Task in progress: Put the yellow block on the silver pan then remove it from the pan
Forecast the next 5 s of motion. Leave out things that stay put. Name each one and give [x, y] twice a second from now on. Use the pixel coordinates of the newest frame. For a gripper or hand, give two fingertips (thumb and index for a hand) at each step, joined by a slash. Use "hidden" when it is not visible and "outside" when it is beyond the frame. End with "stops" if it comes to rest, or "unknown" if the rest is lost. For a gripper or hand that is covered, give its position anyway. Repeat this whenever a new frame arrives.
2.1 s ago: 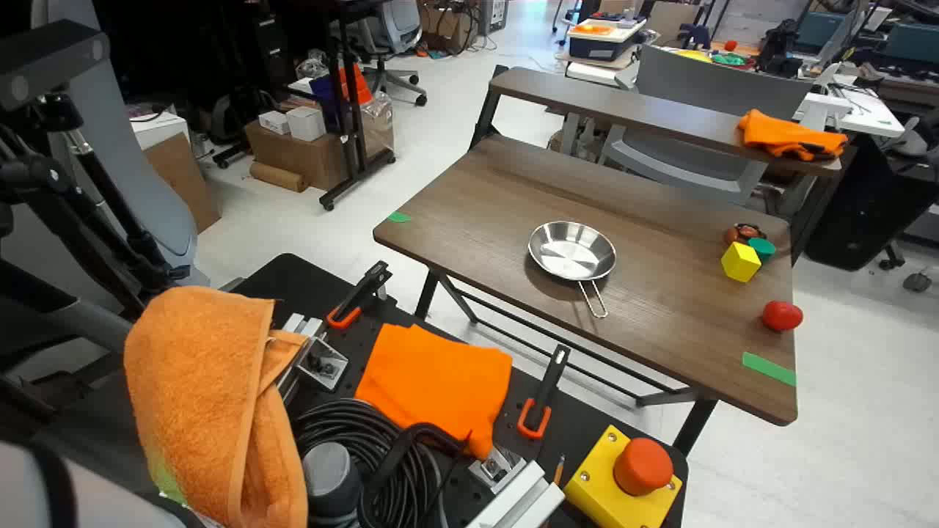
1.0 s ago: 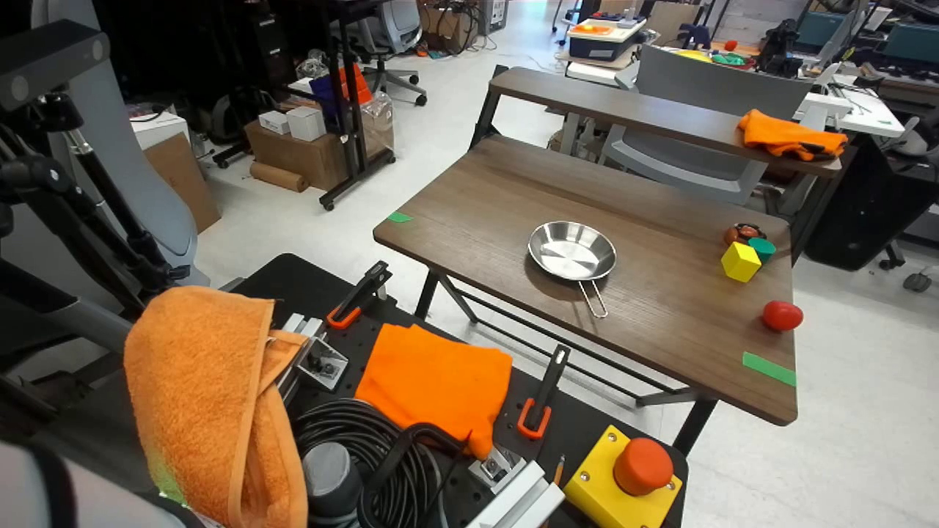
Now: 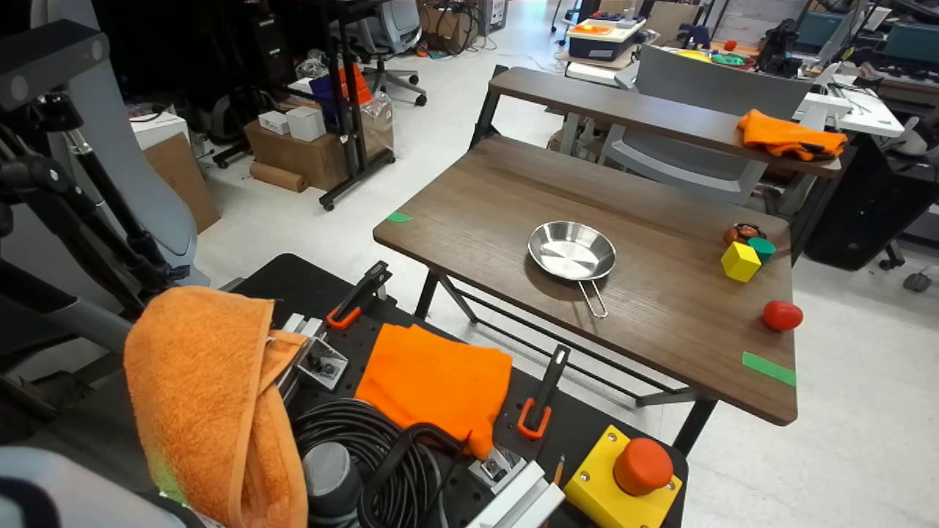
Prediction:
gripper: outside outside outside outside [711, 11]/outside [754, 111]/[652, 78] [765, 101]/[671, 53] [732, 44]/outside [684, 4]/outside [636, 14]/outside [644, 68]/[553, 43]

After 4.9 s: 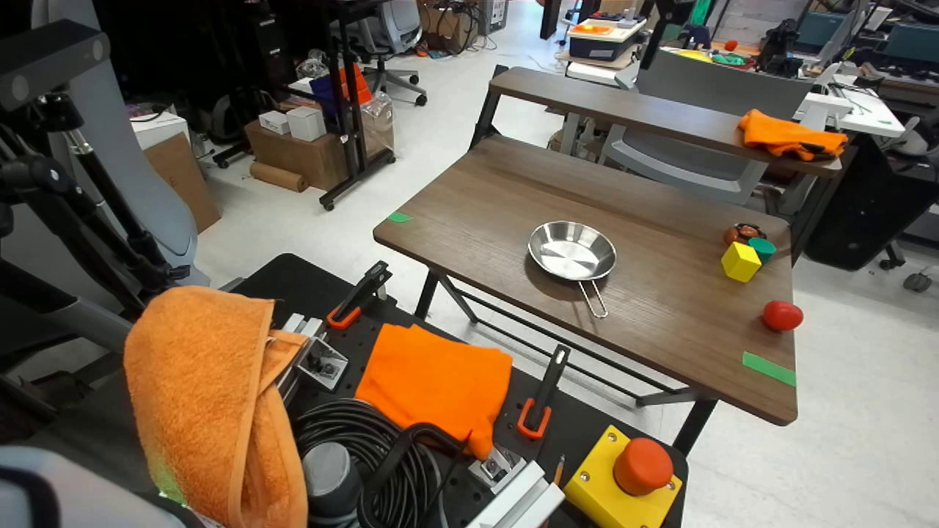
yellow block: [741, 263] [741, 263] [741, 263] [741, 263] [741, 263] [741, 263] [741, 263] [741, 263] [741, 263] hidden [628, 257]
silver pan: [572, 254] [572, 254] [572, 254] [572, 254] [572, 254] [558, 248] [543, 242] [530, 236] stops
human hand: outside outside outside outside outside outside outside [558, 258]/[534, 254] [739, 238]/[707, 221] [725, 247]/[702, 237] [661, 260]/[632, 265]

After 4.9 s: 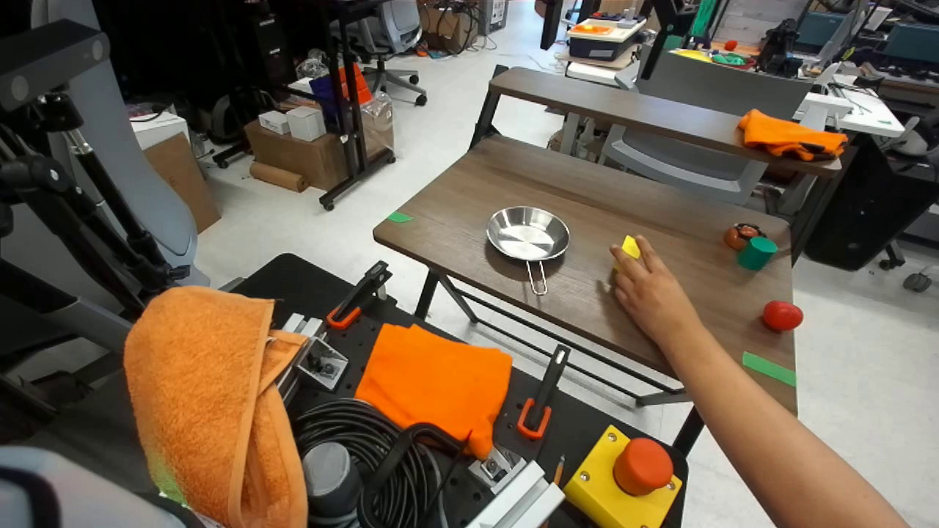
human hand: [638, 236]/[613, 248] [797, 400]/[745, 367] outside outside outside outside outside outside outside outside outside
gripper: [645, 73]/[553, 48] [645, 73]/[553, 48] [644, 73]/[553, 47] [574, 99]/[487, 70] [575, 99]/[488, 70] [575, 99]/[488, 70] [584, 110]/[500, 82] [667, 127]/[584, 96] [700, 156]/[617, 125] [712, 207]/[638, 172] [756, 204]/[674, 179]

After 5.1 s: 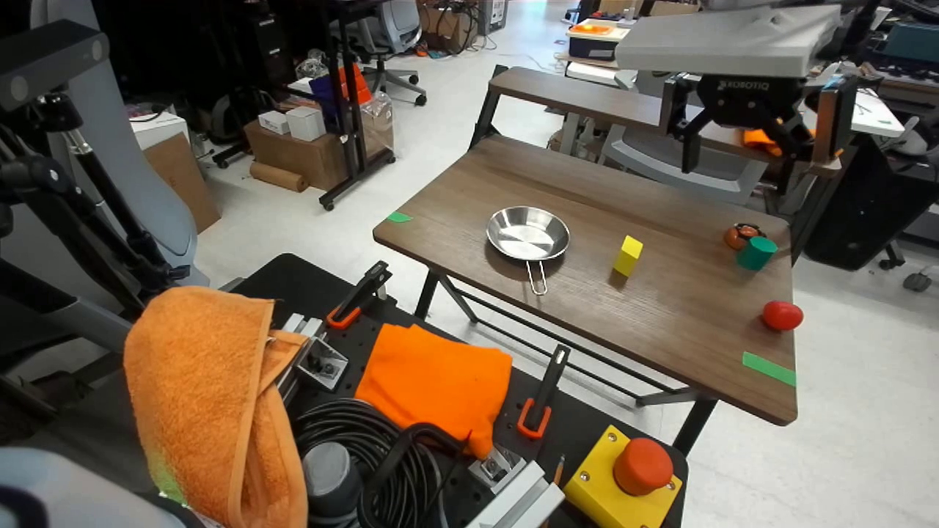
gripper: [780, 189]/[693, 171] [792, 168]/[702, 157] [712, 185]/[640, 161] [670, 196]/[601, 171] [744, 207]/[661, 189] [758, 245]/[676, 228] [733, 232]/[662, 210] [725, 231]/[664, 205] [694, 270]/[640, 243] [673, 245]/[616, 225] [656, 259]/[600, 235]

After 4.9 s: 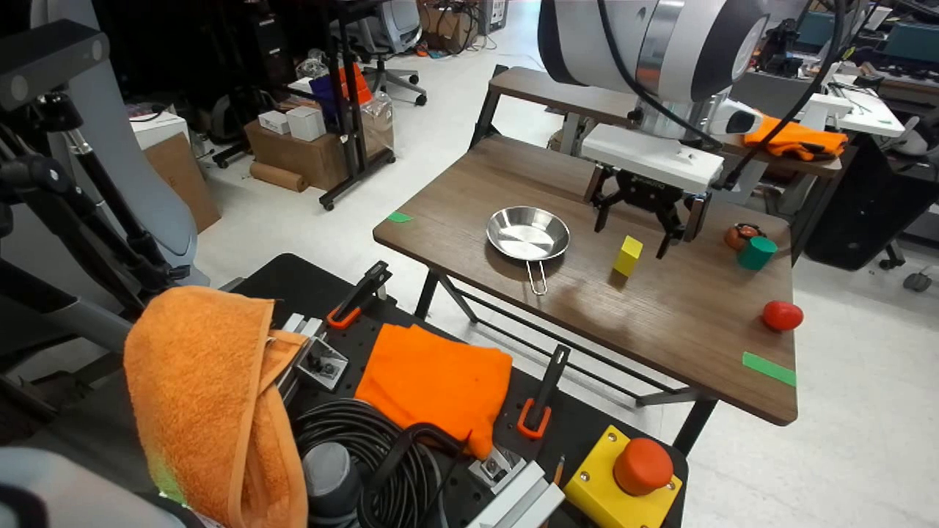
gripper: [656, 254]/[600, 231] [662, 277]/[605, 252] [675, 254]/[617, 234] [665, 247]/[608, 227] [670, 280]/[612, 256] [676, 284]/[617, 259] [673, 290]/[622, 266] [687, 268]/[628, 245] [689, 244]/[630, 221] [657, 236]/[609, 205] [649, 255]/[602, 225]

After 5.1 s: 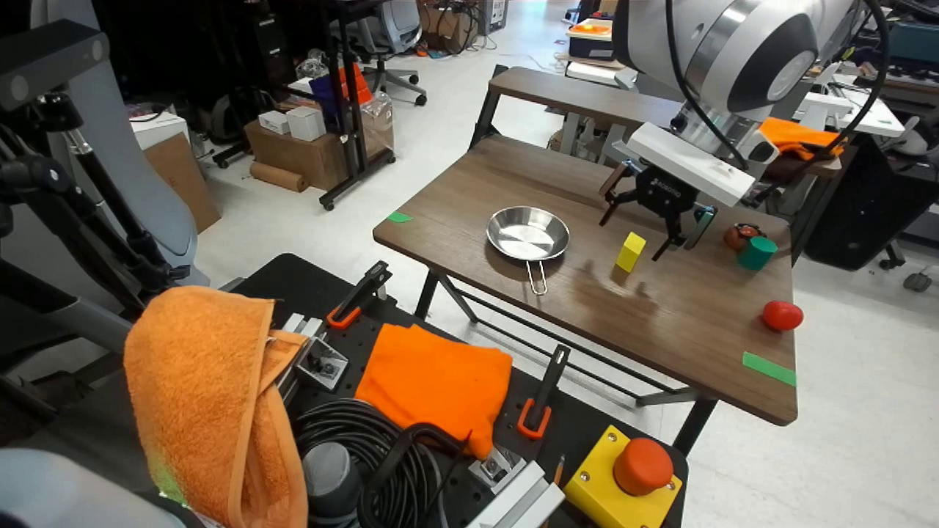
yellow block: [631, 252] [634, 254] [636, 255] [635, 251] [618, 221] [573, 203] [569, 202] [584, 226] [551, 238] [551, 243] [572, 239]
gripper: [651, 258]/[603, 227] [658, 264]/[616, 241] [644, 262]/[627, 253] [643, 260]/[626, 252] [631, 224]/[612, 217] [580, 205]/[560, 201] [579, 206]/[558, 201] [596, 231]/[576, 226] [554, 243]/[535, 236] [552, 253]/[533, 248] [586, 238]/[567, 234]

